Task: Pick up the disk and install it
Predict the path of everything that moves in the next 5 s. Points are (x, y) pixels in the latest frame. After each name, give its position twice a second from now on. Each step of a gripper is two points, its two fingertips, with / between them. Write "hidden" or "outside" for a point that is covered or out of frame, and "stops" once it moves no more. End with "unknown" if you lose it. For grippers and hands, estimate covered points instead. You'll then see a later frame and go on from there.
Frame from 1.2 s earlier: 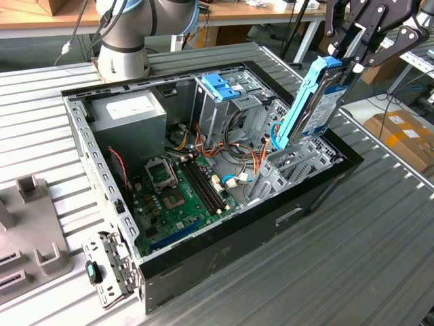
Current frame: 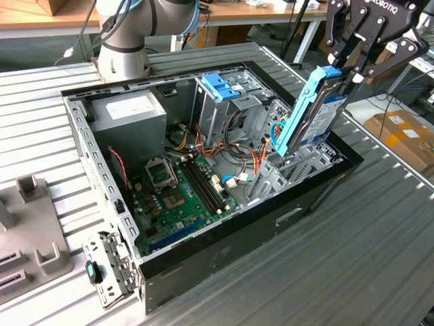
hard disk in blue caddy: (315, 110) (313, 112) (311, 115) (310, 117) (309, 119) (308, 119) stops
gripper: (331, 81)/(343, 91) (330, 83)/(343, 93) (329, 83)/(341, 93) (326, 88)/(338, 98) (324, 90)/(336, 100) (324, 91)/(335, 101) stops

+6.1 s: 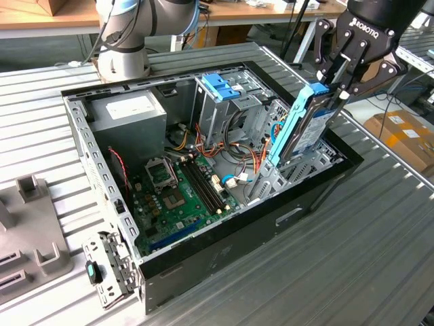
hard disk in blue caddy: (306, 124) (302, 128) (300, 133) (297, 138) (294, 144) (290, 151) (286, 157) (283, 163) (275, 176) stops
gripper: (320, 96)/(331, 106) (318, 100)/(329, 110) (315, 105)/(326, 115) (311, 111)/(322, 120) (308, 117)/(318, 127) (304, 123)/(314, 133) (299, 131)/(309, 141) (299, 132)/(308, 142) stops

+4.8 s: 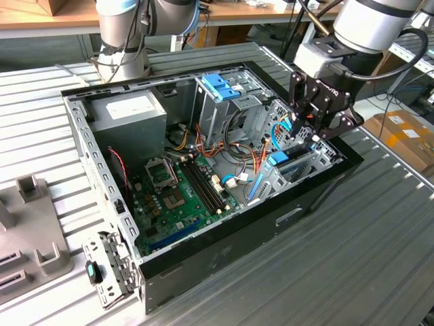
gripper: (295, 132)/(308, 145) (295, 133)/(307, 146) (293, 136)/(305, 148) (293, 136)/(305, 149) (293, 136)/(305, 149) (293, 135)/(305, 147) (293, 133)/(305, 145) (291, 131)/(303, 143) (292, 129)/(304, 141) (291, 126)/(302, 138) (293, 124)/(304, 136)

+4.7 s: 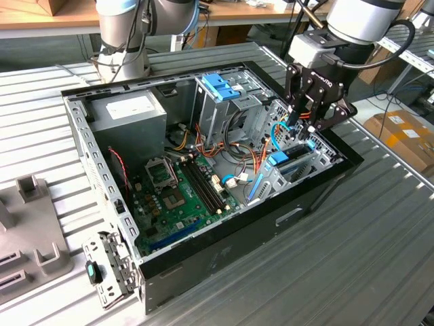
gripper: (292, 124)/(304, 136) (292, 125)/(304, 137) (293, 126)/(305, 137) (295, 126)/(306, 137) (294, 126)/(306, 138) (294, 127)/(306, 138) (294, 127)/(306, 138) (296, 130)/(303, 136) stops

